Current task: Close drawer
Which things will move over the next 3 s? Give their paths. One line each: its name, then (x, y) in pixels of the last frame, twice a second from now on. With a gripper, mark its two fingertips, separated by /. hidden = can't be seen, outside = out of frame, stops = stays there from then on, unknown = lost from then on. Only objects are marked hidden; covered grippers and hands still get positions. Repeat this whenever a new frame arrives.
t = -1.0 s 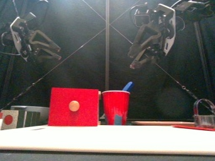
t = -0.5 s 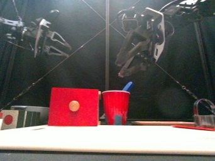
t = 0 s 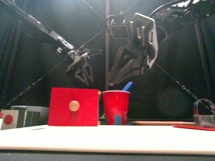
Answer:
left gripper: (92, 83)/(88, 85) (89, 99)/(87, 100) (88, 100)/(86, 101) (86, 101)/(84, 101) (85, 99)/(83, 100) (82, 88)/(80, 89) (74, 69)/(72, 70)
right gripper: (109, 83)/(110, 84) (89, 90)/(91, 92) (82, 93)/(83, 95) (74, 96)/(76, 97) (71, 95)/(73, 96) (85, 77)/(87, 79) (120, 61)/(122, 63)

